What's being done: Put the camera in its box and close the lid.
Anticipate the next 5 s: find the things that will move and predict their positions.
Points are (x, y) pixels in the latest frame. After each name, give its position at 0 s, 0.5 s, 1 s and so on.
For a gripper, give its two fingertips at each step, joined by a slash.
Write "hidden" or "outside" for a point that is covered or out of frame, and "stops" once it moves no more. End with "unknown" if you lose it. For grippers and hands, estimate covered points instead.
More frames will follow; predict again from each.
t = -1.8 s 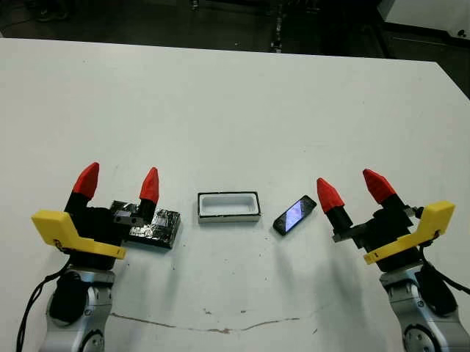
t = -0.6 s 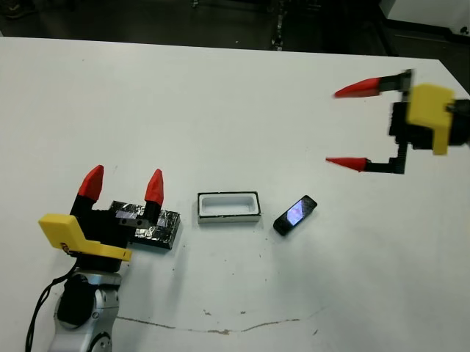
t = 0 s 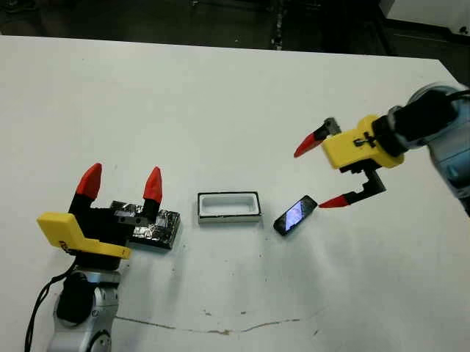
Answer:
small black camera: (295, 215) (295, 215) (295, 215) (295, 215) (294, 214) (299, 196) (278, 169) (241, 162) (227, 189) (229, 198) (232, 199)
right gripper: (319, 206)/(295, 156) (306, 221)/(279, 173) (301, 224)/(280, 187) (296, 227)/(280, 200) (291, 227)/(281, 209) (293, 207)/(288, 189) (269, 177)/(269, 159) (230, 168)/(234, 149) (217, 194)/(220, 175) (218, 204)/(221, 185) (221, 207)/(223, 187)

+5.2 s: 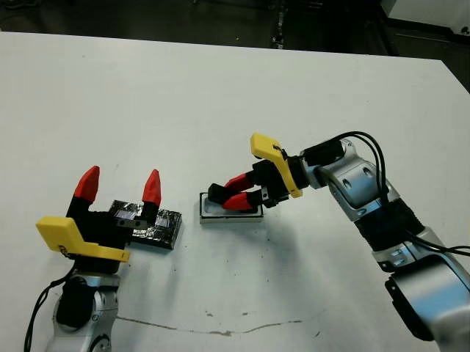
left gripper: (98, 166)/(156, 169) (98, 166)/(156, 169) (98, 166)/(156, 170) (92, 163)/(153, 169) (107, 161)/(146, 184) (127, 160)/(138, 203) (147, 158)/(131, 222) (174, 181)/(152, 243) (176, 189)/(154, 248) (181, 191)/(163, 245) (176, 195)/(158, 247)
right gripper: (222, 207)/(224, 187) (234, 217)/(230, 195) (231, 210)/(226, 166) (272, 171)/(291, 124) (299, 173)/(318, 139) (320, 188)/(332, 169) (341, 202)/(345, 199) (343, 199)/(347, 197) (341, 202)/(345, 199) stops

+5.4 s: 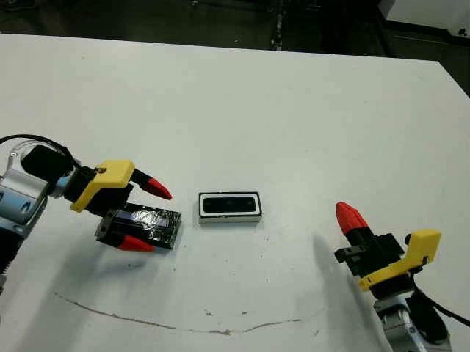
glossy black box lid: (140, 225) (140, 225) (140, 225) (140, 225) (147, 221) (157, 201) (163, 197) (175, 199) (193, 197) (203, 201) (213, 201)
left gripper: (172, 198)/(154, 249) (167, 201)/(151, 250) (165, 202)/(152, 248) (163, 202)/(152, 246) (162, 203)/(160, 237) (164, 183)/(174, 209) (167, 179)/(182, 204) (178, 180)/(193, 206) (198, 179)/(209, 206) (209, 183)/(218, 211) (219, 183)/(228, 213)
right gripper: (337, 205)/(342, 202) (335, 206)/(340, 204) (335, 207)/(340, 205) (335, 208)/(339, 206) (335, 209)/(339, 207) (334, 210)/(339, 207) (332, 210)/(336, 208) (332, 210)/(336, 208) (331, 213)/(336, 211) stops

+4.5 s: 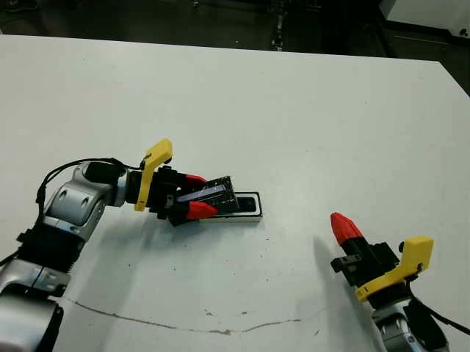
glossy black box lid: (202, 201) (212, 201) (223, 202) (234, 204) (236, 204) (236, 207) (235, 208) (228, 208) (226, 207) (225, 207) (230, 207)
left gripper: (209, 183)/(217, 211) (218, 183)/(227, 212) (230, 184)/(237, 216) (242, 186)/(247, 219) (244, 187)/(249, 219) (245, 190)/(249, 221) (243, 192)/(248, 224) (251, 188)/(251, 237) (213, 185)/(219, 232) (176, 184)/(188, 229) (118, 159)/(141, 204)

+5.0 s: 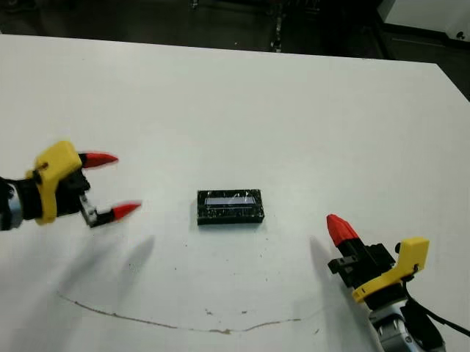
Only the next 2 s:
left gripper: (118, 159)/(141, 204) (164, 136)/(193, 155) (236, 166)/(243, 172) (230, 178)/(234, 182) (202, 190)/(205, 192)

